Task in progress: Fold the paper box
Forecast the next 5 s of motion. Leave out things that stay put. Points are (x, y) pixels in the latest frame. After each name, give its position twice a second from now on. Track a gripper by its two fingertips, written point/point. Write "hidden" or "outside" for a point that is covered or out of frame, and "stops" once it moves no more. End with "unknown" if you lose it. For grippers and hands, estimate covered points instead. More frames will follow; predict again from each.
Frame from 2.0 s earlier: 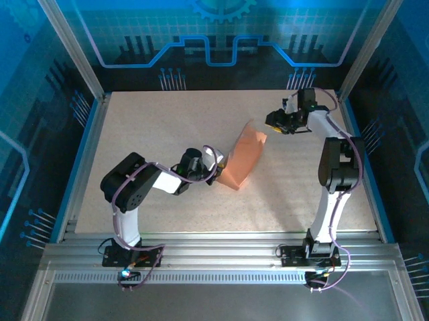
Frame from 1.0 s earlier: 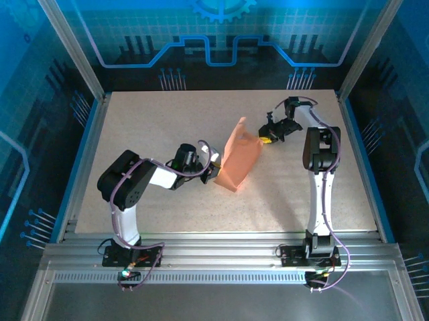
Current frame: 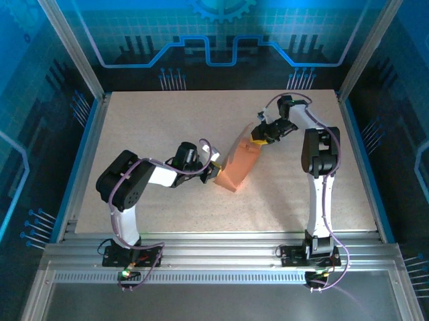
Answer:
robot's right gripper: (250, 141)/(254, 143) (254, 135)/(258, 138) (253, 133)/(259, 139) (252, 135)/(256, 142) (252, 134)/(255, 140) (251, 141)/(253, 144) (252, 144)/(255, 146) (247, 152)/(251, 153) (254, 136)/(259, 137) (254, 136)/(259, 140) (246, 143)/(249, 145)

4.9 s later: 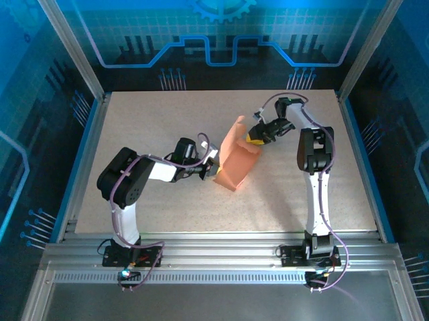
pink paper box: (236, 156) (238, 159) (238, 158) (238, 158) (238, 158) (237, 157) (235, 151) (231, 140) (227, 136) (220, 142) (213, 149)
robot's left gripper: (219, 168)/(220, 168) (221, 169)/(221, 169) (221, 168)/(221, 169) (221, 168)/(221, 168) (222, 169)/(222, 169) (217, 169)/(224, 175) (188, 142)/(205, 146) (182, 153)/(193, 147) (220, 147)/(223, 146) stops
robot's right gripper: (246, 141)/(249, 143) (248, 147)/(251, 148) (249, 148)/(252, 148) (248, 150)/(252, 148) (251, 149)/(251, 149) (250, 150)/(250, 150) (257, 148)/(257, 148) (258, 129)/(259, 129) (234, 138)/(234, 138) (229, 141)/(229, 141) (223, 138)/(223, 138)

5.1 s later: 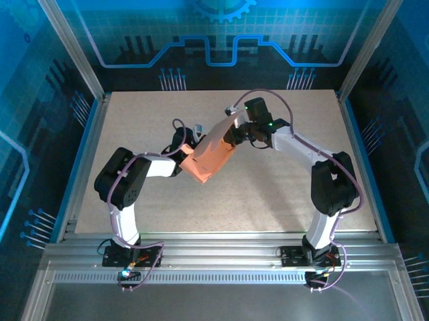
pink paper box: (212, 150) (209, 152) (232, 120) (234, 116) (236, 112) (232, 113) (232, 120) (232, 126) (231, 132) (228, 130) (222, 133)
robot's left gripper: (221, 145)/(221, 145) (216, 149)/(217, 147) (212, 141)/(213, 139) (220, 135)/(221, 133) (222, 134)/(223, 132) (219, 133)/(221, 131) (203, 154)/(206, 150) (220, 167)/(225, 170) (243, 162)/(245, 163) (242, 158)/(242, 158) (238, 160)/(239, 160)
robot's right gripper: (221, 137)/(222, 137) (221, 141)/(221, 140) (238, 129)/(238, 129) (231, 138)/(231, 138) (231, 138)/(231, 138) (228, 136)/(228, 136) (252, 139)/(252, 140) (258, 146)/(259, 146) (250, 151)/(250, 151) (247, 145)/(248, 146) (244, 147)/(244, 147)

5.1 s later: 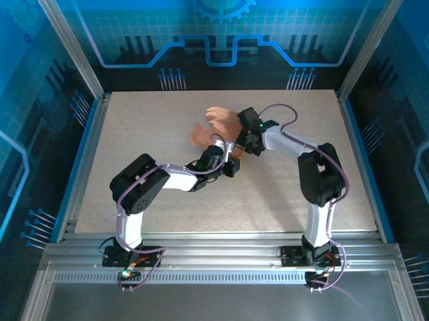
pink paper box: (221, 134) (229, 145) (233, 151) (231, 153) (227, 153) (226, 153) (226, 151) (229, 152) stops
robot's left gripper: (237, 161)/(238, 161) (225, 163)/(228, 164) (213, 151)/(217, 152) (206, 152)/(212, 153) (207, 131)/(225, 141) (216, 134)/(219, 136) (215, 137)/(216, 138) (216, 138)/(217, 138) (214, 139)/(215, 139) (213, 140)/(214, 140) (211, 140)/(212, 141)
robot's right gripper: (244, 148)/(244, 148) (253, 153)/(254, 153) (251, 154)/(258, 155) (253, 156)/(256, 156) (249, 156)/(252, 156) (248, 156)/(251, 156) (250, 157)/(251, 157) (250, 157)/(254, 157) (246, 154)/(251, 152) (245, 157)/(249, 155) (249, 157)/(249, 156)

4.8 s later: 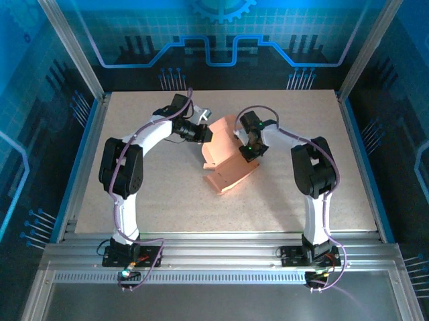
pink paper box: (228, 154) (227, 155) (225, 155) (219, 157) (215, 158) (215, 157) (219, 154) (222, 151) (219, 153) (215, 150) (218, 147)
robot's left gripper: (212, 140)/(213, 140) (203, 141)/(213, 140) (188, 129)/(202, 127) (185, 130)/(199, 128) (185, 135)/(200, 134) (186, 135)/(200, 135) (186, 135)/(200, 135) (186, 134)/(201, 134) (171, 126)/(184, 121) (183, 139)/(190, 135) (202, 145)/(207, 143)
robot's right gripper: (248, 157)/(249, 156) (248, 156)/(249, 156) (247, 157)/(248, 157) (242, 162)/(245, 160) (237, 167)/(244, 162) (238, 167)/(247, 166) (241, 171)/(245, 171) (241, 172)/(249, 172) (249, 185)/(254, 185) (239, 174)/(243, 175) (243, 147)/(246, 148)

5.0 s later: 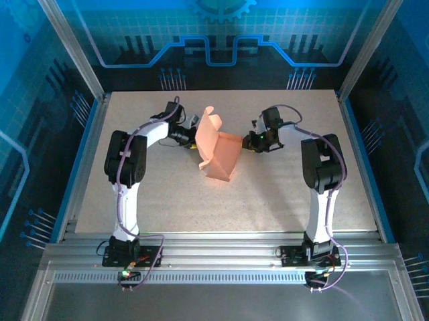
robot's left gripper: (202, 145)/(207, 142) (198, 146)/(203, 143) (205, 145)/(210, 143) (207, 145)/(212, 143) (206, 145)/(212, 142) (194, 147)/(201, 143) (183, 154)/(194, 149) stops
robot's right gripper: (242, 147)/(246, 149) (247, 143)/(248, 143) (241, 140)/(243, 141) (237, 140)/(239, 141) (236, 141)/(238, 141) (240, 136)/(249, 135) (224, 131)/(230, 125) (226, 137)/(232, 133) (223, 141)/(229, 137) (222, 145)/(226, 142) (234, 146)/(236, 145)

